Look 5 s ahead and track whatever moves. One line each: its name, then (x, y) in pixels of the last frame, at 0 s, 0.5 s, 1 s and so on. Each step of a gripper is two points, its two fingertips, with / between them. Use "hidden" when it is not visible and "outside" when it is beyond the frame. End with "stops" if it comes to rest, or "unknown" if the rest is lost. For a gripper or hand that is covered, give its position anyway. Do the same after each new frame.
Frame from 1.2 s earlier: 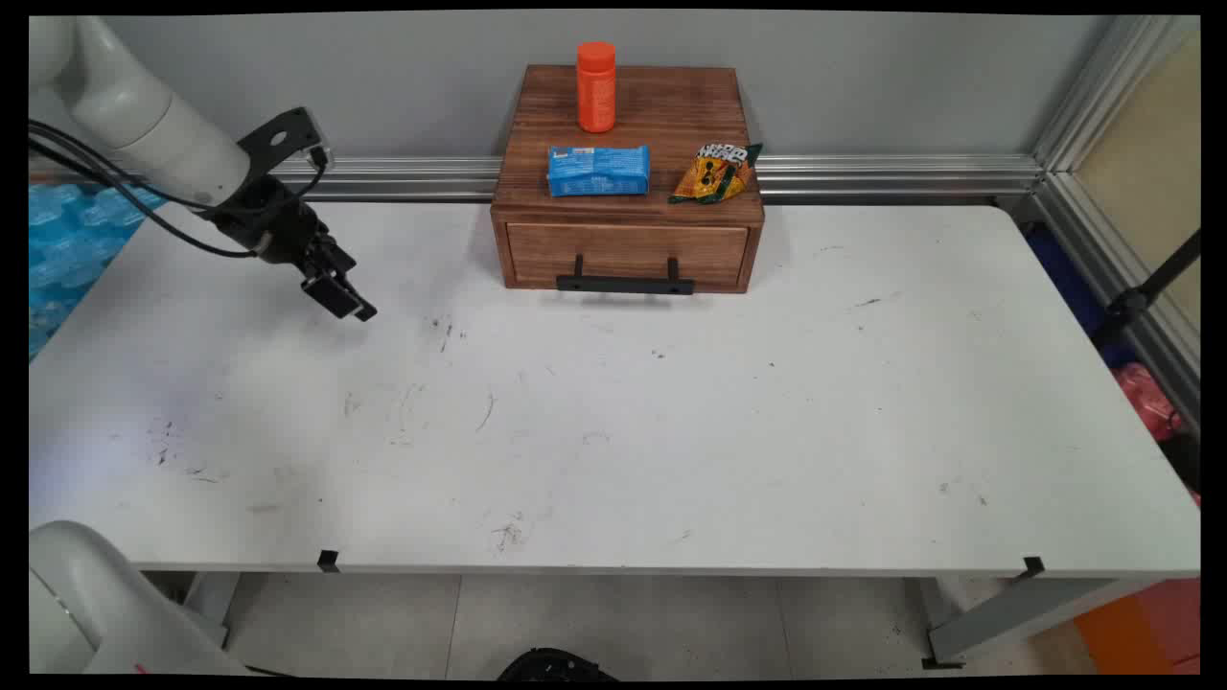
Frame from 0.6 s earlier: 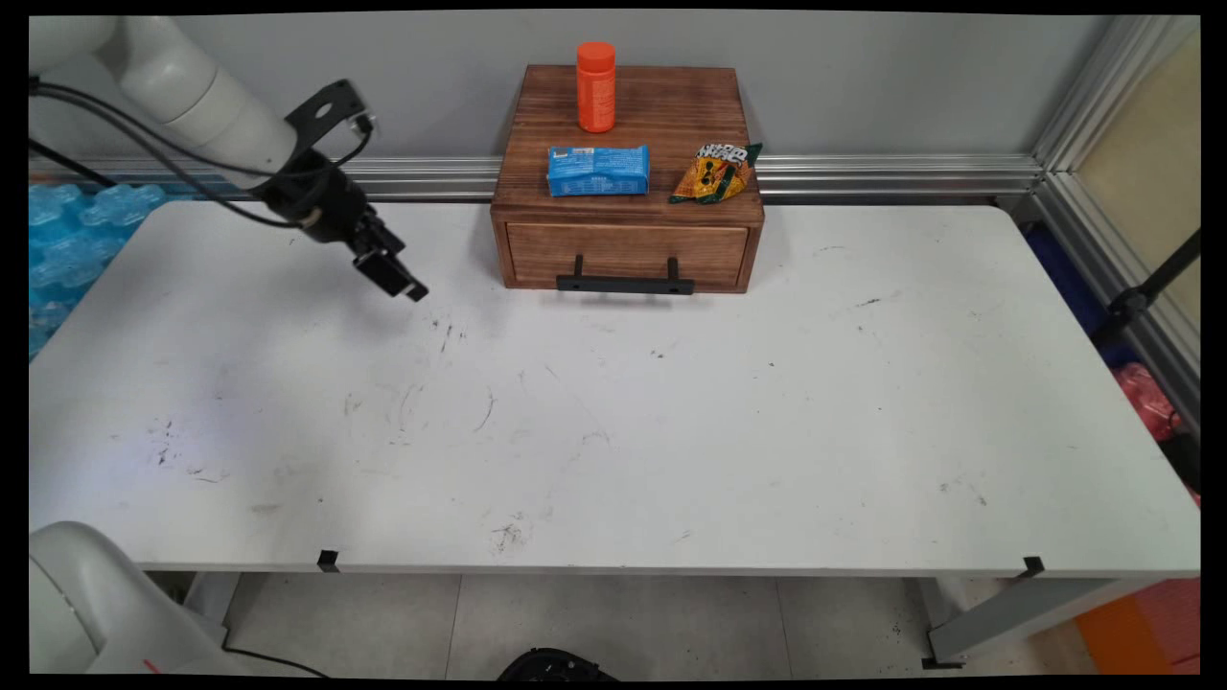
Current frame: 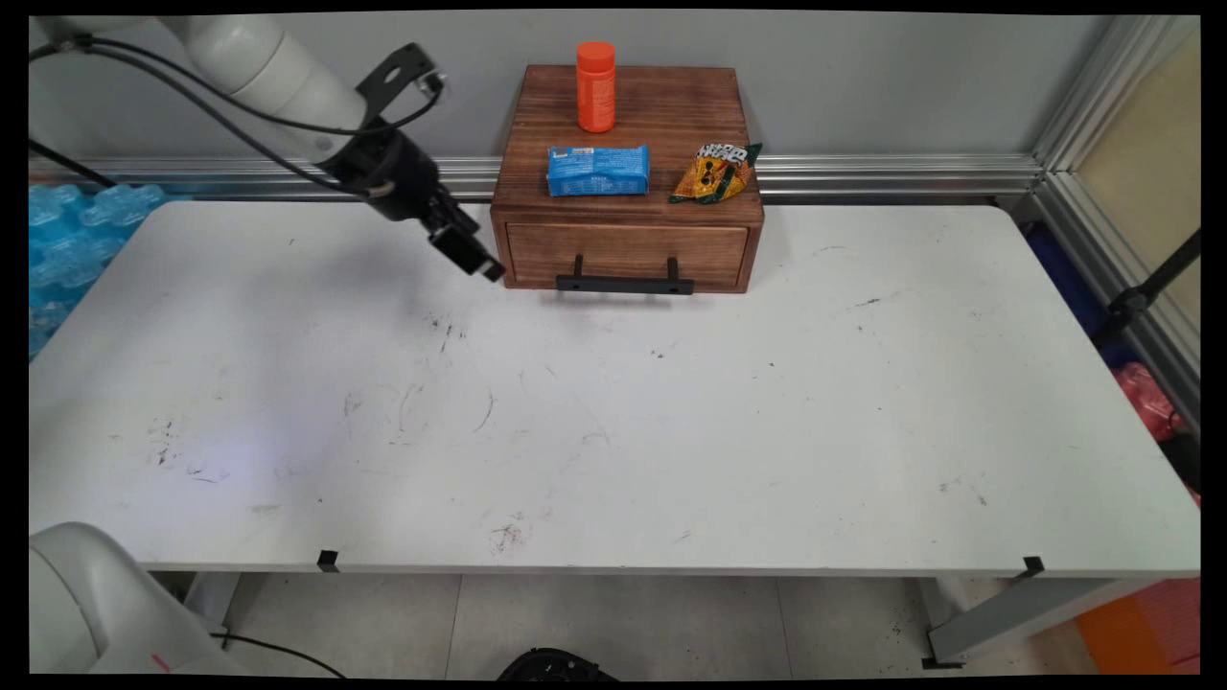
black robot gripper: (495, 272)/(473, 228) (557, 277)/(534, 228) (596, 288)/(583, 234) (618, 301)/(605, 243) (636, 312)/(625, 251) (634, 312)/(624, 251) (630, 321)/(620, 258) (627, 330)/(615, 267) (625, 338)/(613, 275) (625, 345)/(613, 282) (624, 356)/(613, 291)

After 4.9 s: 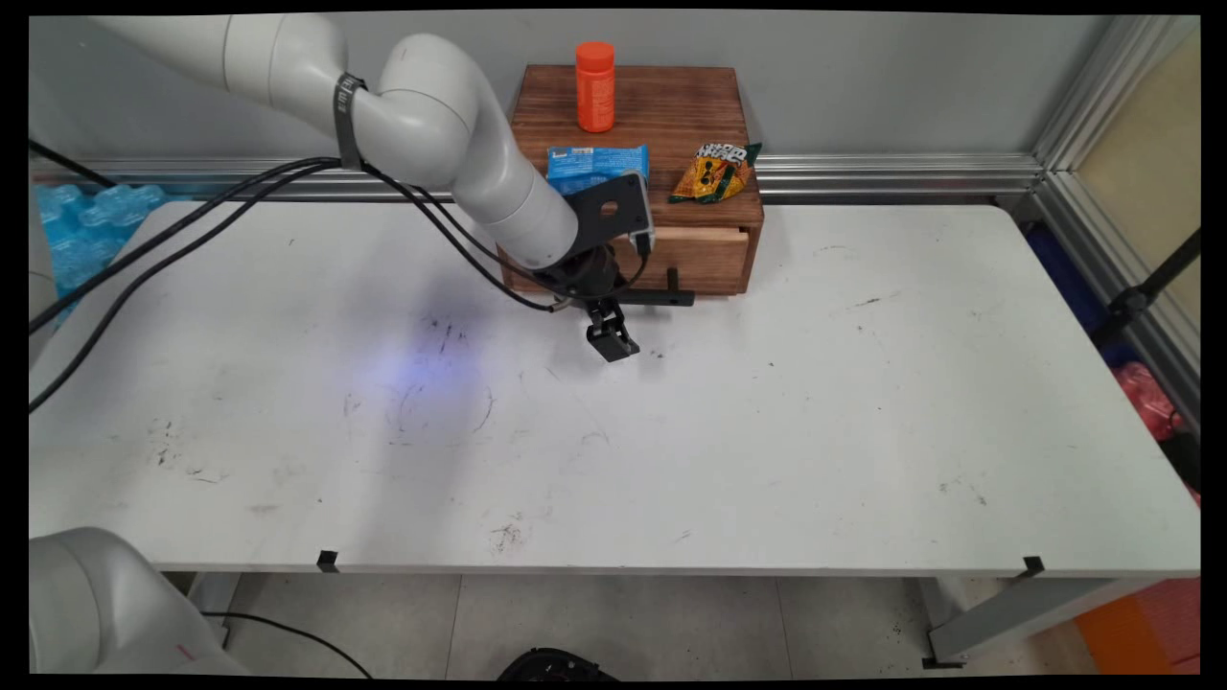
wooden drawer with black handle: (627, 203) (628, 211) (628, 219) (629, 227) (629, 234) (629, 245) (630, 260) (631, 276) (631, 294) (631, 316) (633, 333)
black robot gripper: (625, 355)/(613, 289) (620, 368)/(610, 301) (616, 381)/(606, 313) (611, 394)/(602, 325) (606, 408)/(596, 335) (606, 424)/(596, 350) (604, 450)/(594, 372) (600, 478)/(591, 396) (592, 509)/(586, 424) (582, 546)/(579, 455) (577, 581)/(575, 483)

